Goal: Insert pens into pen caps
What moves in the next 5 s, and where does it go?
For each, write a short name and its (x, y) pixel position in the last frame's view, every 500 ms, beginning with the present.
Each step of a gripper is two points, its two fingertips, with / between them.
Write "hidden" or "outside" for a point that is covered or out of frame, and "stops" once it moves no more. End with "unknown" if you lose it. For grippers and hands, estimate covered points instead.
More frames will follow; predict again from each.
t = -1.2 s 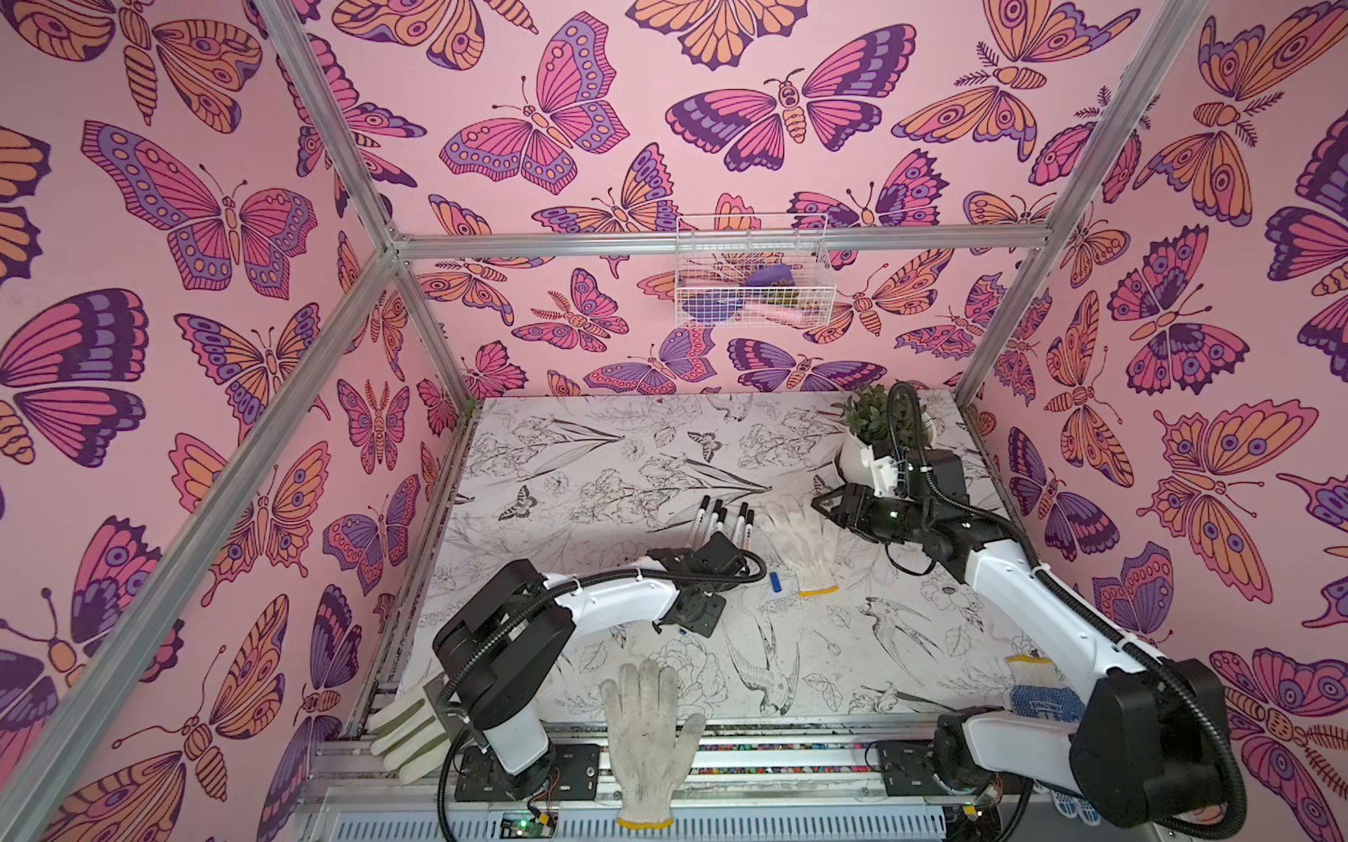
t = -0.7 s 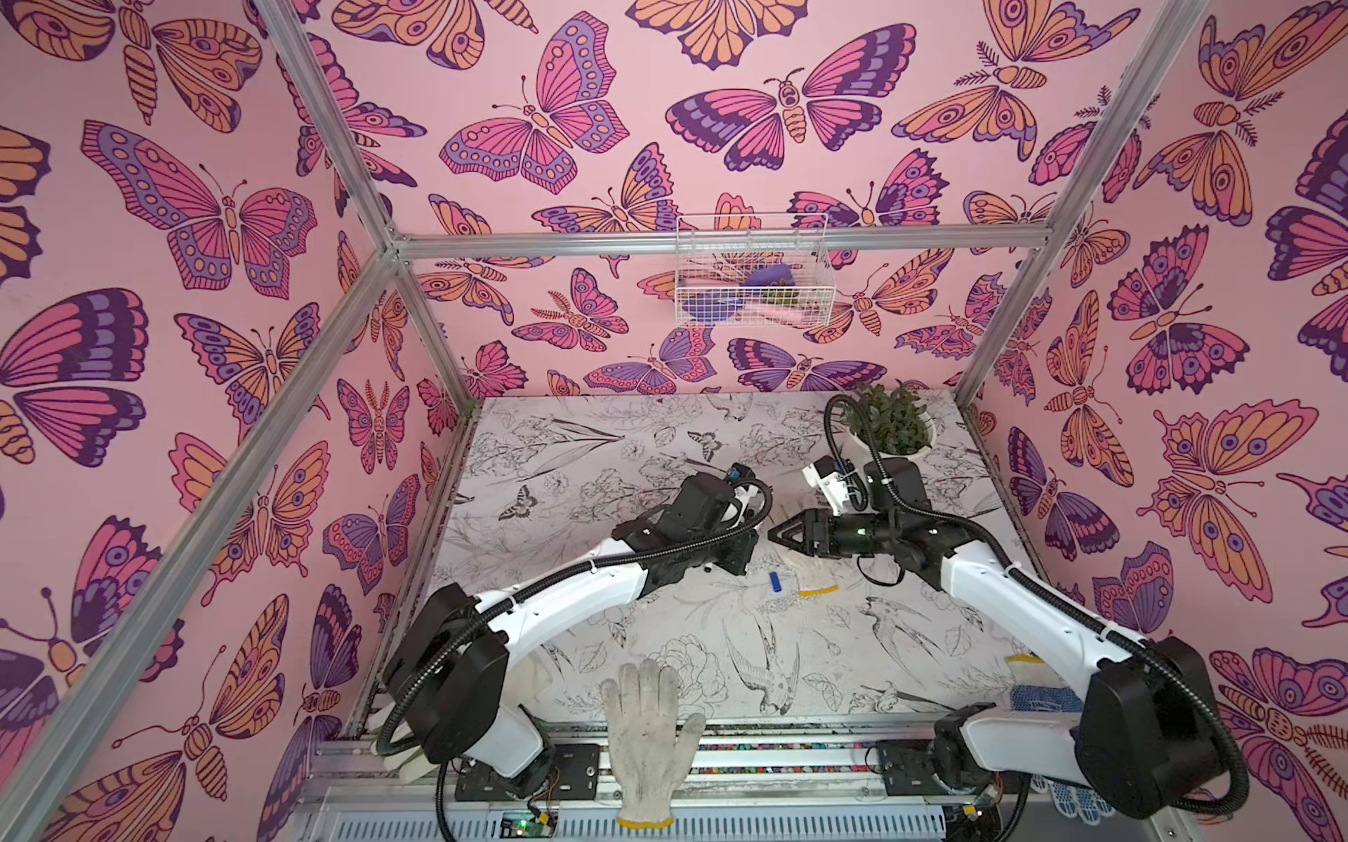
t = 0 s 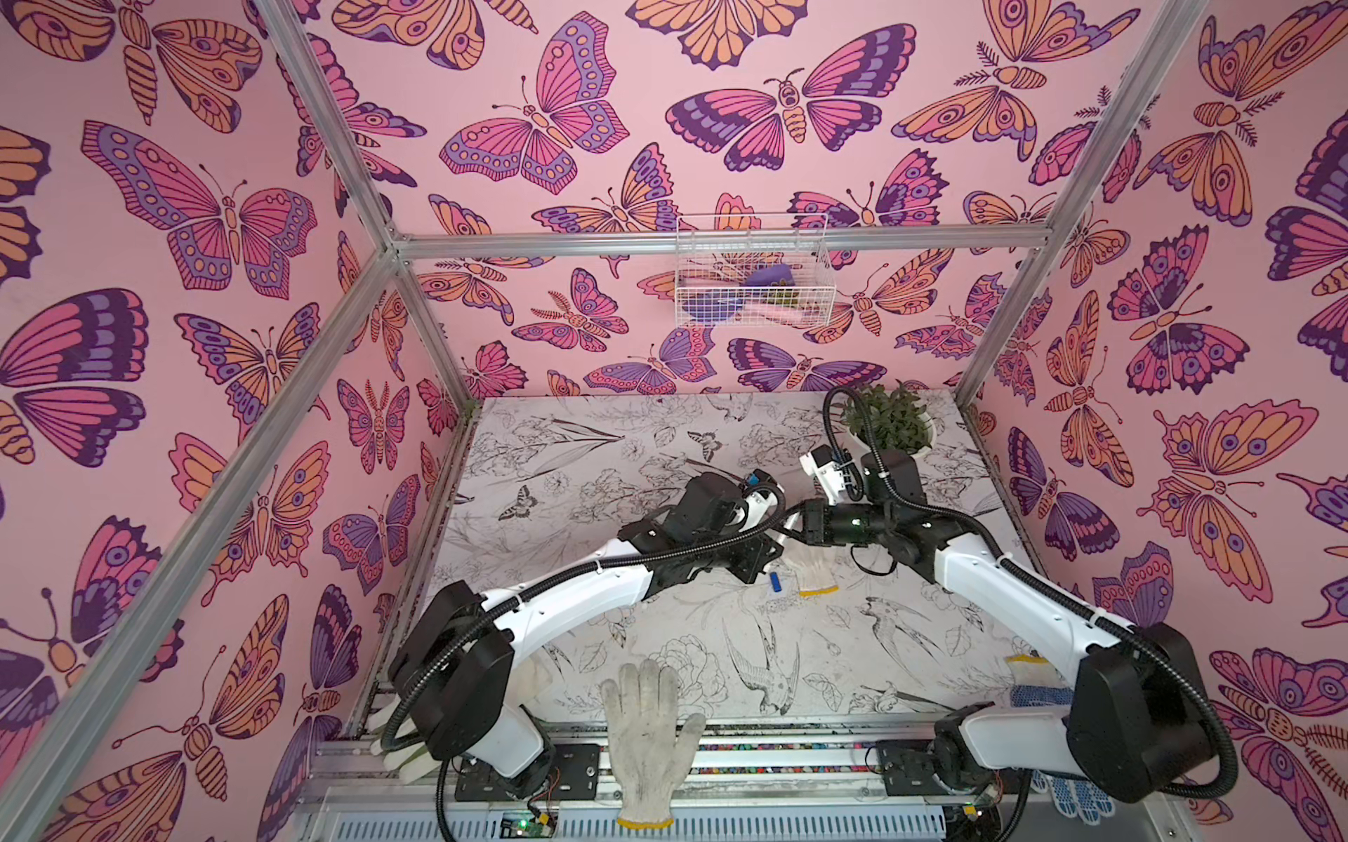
blue pen cap: (775, 581) (775, 581) (775, 581) (775, 581) (775, 581) hidden hidden (796, 505) (779, 495) (771, 499) (769, 501)
left gripper: (781, 552)/(773, 545) (785, 553)/(777, 547) (793, 548)/(785, 540) (764, 552)/(756, 546) (728, 564)/(720, 559) (726, 563)/(718, 559) (723, 567)/(715, 563) (738, 564)/(730, 560) (760, 568)/(752, 562) stops
right gripper: (775, 518)/(777, 530) (784, 514)/(785, 525) (787, 514)/(787, 524) (781, 516)/(784, 530) (769, 562)/(776, 575) (770, 576)/(779, 587) (767, 580)/(779, 584) (784, 530)/(791, 535) (775, 495)/(777, 503) stops

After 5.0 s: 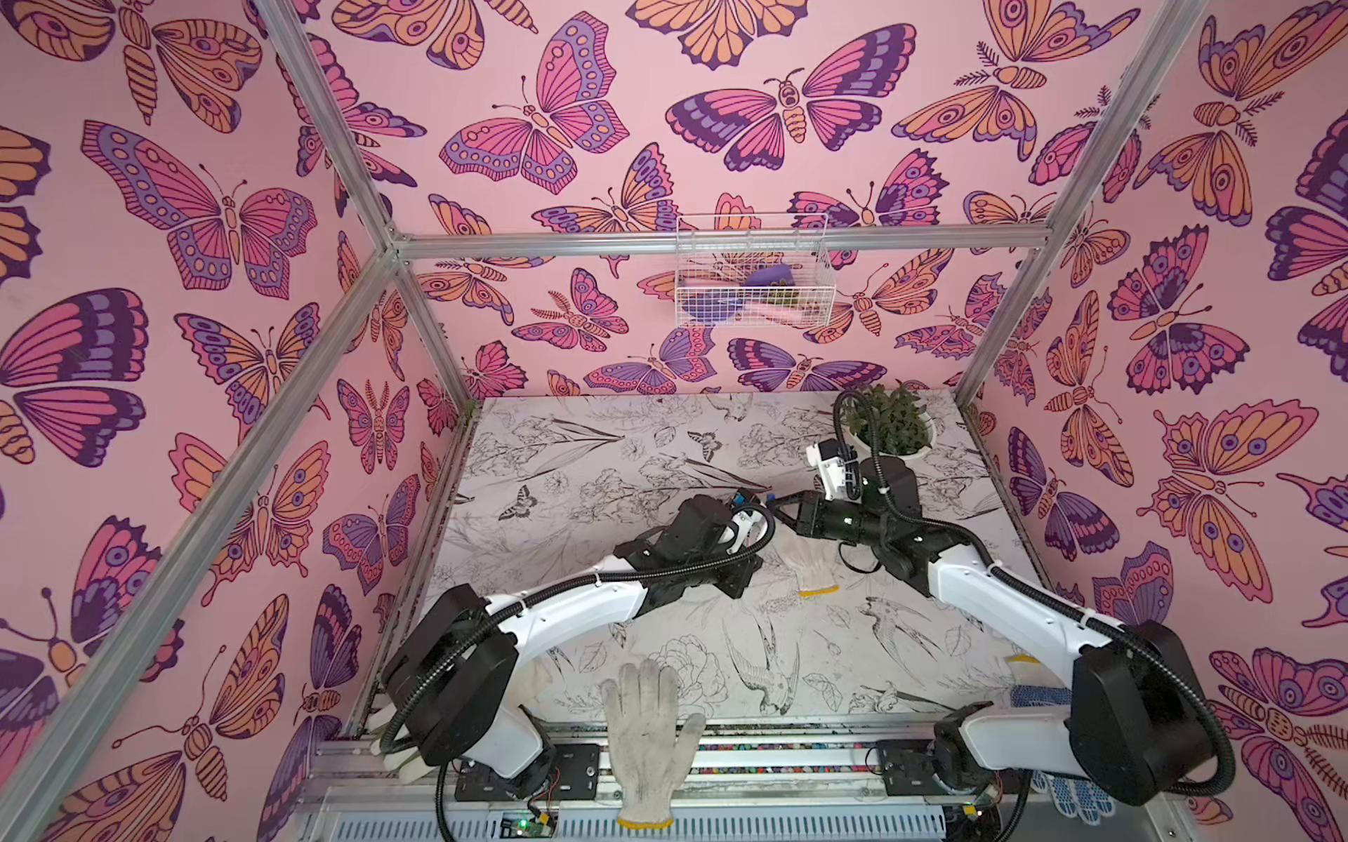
blue pen cap: (769, 501) (776, 494) (786, 482) (791, 478) (793, 481) (791, 487) (789, 494) (786, 500) (787, 520) (784, 529) (778, 532)
white marker pen: (754, 537) (762, 527) (776, 516) (784, 512) (786, 514) (783, 521) (779, 527) (776, 534) (777, 558) stops
left gripper: (760, 564)/(752, 558) (769, 553)/(760, 547) (785, 537)/(777, 529) (796, 530)/(786, 522) (798, 532)/(788, 523) (793, 539)/(784, 531) (787, 545)/(778, 537) (785, 550)/(777, 542) (774, 543)/(762, 531) (723, 558)/(712, 547) (661, 554)/(645, 544)
right gripper: (767, 501)/(769, 507) (773, 493)/(775, 500) (782, 479)/(784, 487) (788, 474)/(789, 482) (791, 476)/(791, 485) (789, 484)/(789, 493) (787, 492)/(787, 500) (784, 496)/(784, 505) (782, 515)/(784, 524) (780, 525)/(784, 533) (803, 488)/(805, 509)

